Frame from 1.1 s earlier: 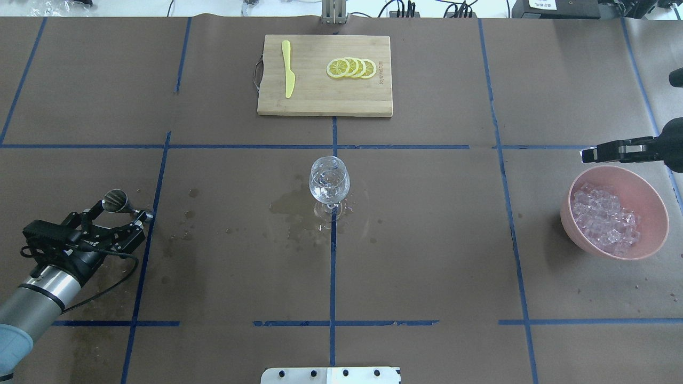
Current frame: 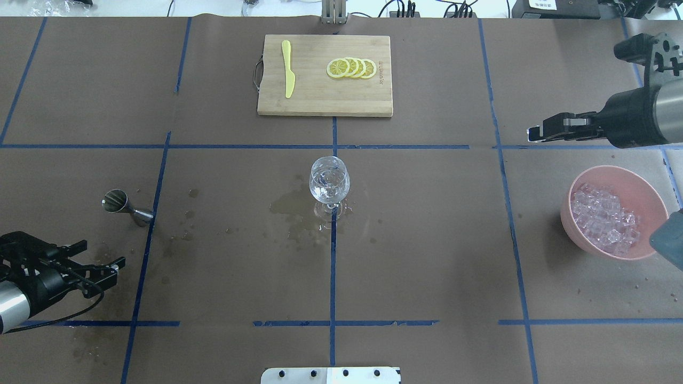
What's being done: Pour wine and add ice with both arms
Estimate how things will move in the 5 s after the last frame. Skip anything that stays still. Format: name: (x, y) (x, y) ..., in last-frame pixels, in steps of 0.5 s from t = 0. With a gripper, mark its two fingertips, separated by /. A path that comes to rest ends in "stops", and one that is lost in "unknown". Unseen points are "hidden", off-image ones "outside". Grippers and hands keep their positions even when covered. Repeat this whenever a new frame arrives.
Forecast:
clear ice cube: (530, 134) (469, 139) (402, 149) (335, 159) (317, 166) (320, 167) (322, 169) (326, 176) (329, 182) stops
robot's left gripper: (89, 245)/(124, 261) (66, 272)/(100, 289) (54, 281)/(90, 298) (47, 291)/(84, 309) (40, 296)/(79, 314) (38, 296)/(77, 313) (34, 299)/(73, 317) (33, 304)/(75, 323) (26, 244)/(70, 265) (7, 143)/(57, 166) outside
robot's right gripper: (527, 134)/(537, 135) (445, 121)/(455, 123) (359, 136)/(370, 139) (317, 158)/(329, 160) (314, 165)/(326, 167) (319, 166)/(331, 168) (314, 164)/(339, 168) (308, 159)/(355, 167) (335, 154)/(384, 163) (377, 138)/(424, 147) (463, 108)/(508, 108)

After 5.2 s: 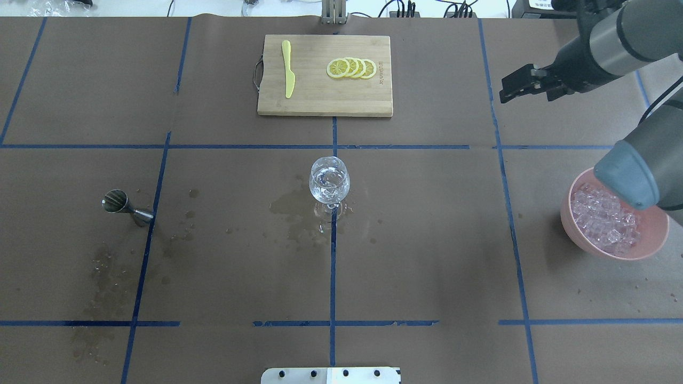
robot's right gripper: (503, 99)/(546, 96) (624, 105)/(665, 93) outside outside outside outside outside outside outside stops

